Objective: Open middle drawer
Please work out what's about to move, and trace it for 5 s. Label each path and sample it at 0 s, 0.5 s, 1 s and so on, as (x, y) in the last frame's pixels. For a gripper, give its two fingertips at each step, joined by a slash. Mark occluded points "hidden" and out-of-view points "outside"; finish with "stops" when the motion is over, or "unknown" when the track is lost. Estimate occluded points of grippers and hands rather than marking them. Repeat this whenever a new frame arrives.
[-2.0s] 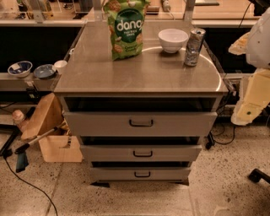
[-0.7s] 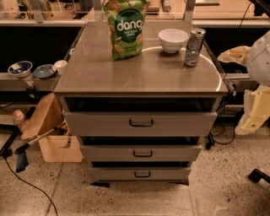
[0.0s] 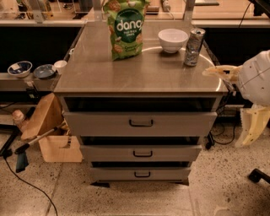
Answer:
robot gripper: (203, 73)/(238, 145) (201, 78)/(233, 149) (193, 94)/(218, 161) (182, 107)/(203, 171) (171, 115)/(189, 175) (159, 123)/(175, 180) (151, 127)/(165, 182) (148, 133)/(160, 184) (147, 138)/(158, 187) (145, 137)/(157, 185) (144, 139)/(158, 186)

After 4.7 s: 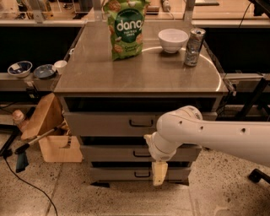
robot gripper: (145, 137)/(157, 184) (144, 141)/(158, 187) (143, 145)/(156, 189) (143, 146)/(154, 189) (143, 143)/(154, 183) (143, 142)/(154, 182) (145, 139)/(155, 180) (146, 137)/(157, 177) (146, 139)/(157, 179) (146, 142)/(155, 182) (145, 142)/(153, 182)

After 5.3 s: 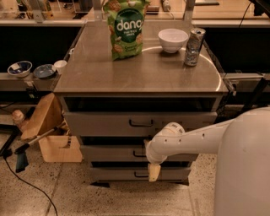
robot gripper: (145, 140)/(152, 181) (143, 139)/(150, 178) (142, 140)/(148, 178) (141, 142)/(148, 178) (142, 144)/(147, 172) (142, 145)/(146, 166) (143, 147)/(145, 160) (142, 148)/(145, 161) (142, 148)/(144, 163) (142, 149)/(144, 165) (141, 150)/(144, 167)

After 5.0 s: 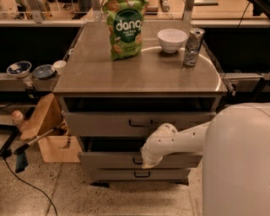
gray drawer with black handle: (141, 155) (141, 157) (141, 160) (141, 160) (142, 162) (141, 163) (141, 165) (142, 166) (142, 168) (142, 171) (142, 173)
robot gripper: (141, 150)/(144, 167) (142, 154)/(145, 172) (143, 159)/(146, 177) (143, 160)/(146, 179) (144, 163)/(147, 183) (144, 165)/(146, 185) (144, 168)/(146, 188) (145, 171)/(147, 191) (145, 175)/(148, 196) (146, 181)/(149, 202) (147, 185)/(150, 205)

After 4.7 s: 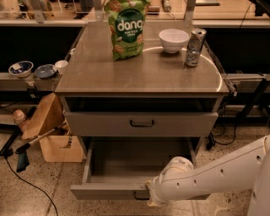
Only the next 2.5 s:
gray drawer with black handle: (142, 172) (142, 174) (142, 175) (142, 177) (142, 179) (142, 179)
robot gripper: (147, 183)/(150, 205) (147, 186)/(150, 206) (148, 189)/(150, 207) (148, 192)/(151, 208) (147, 196)/(151, 211) (147, 197)/(152, 212)

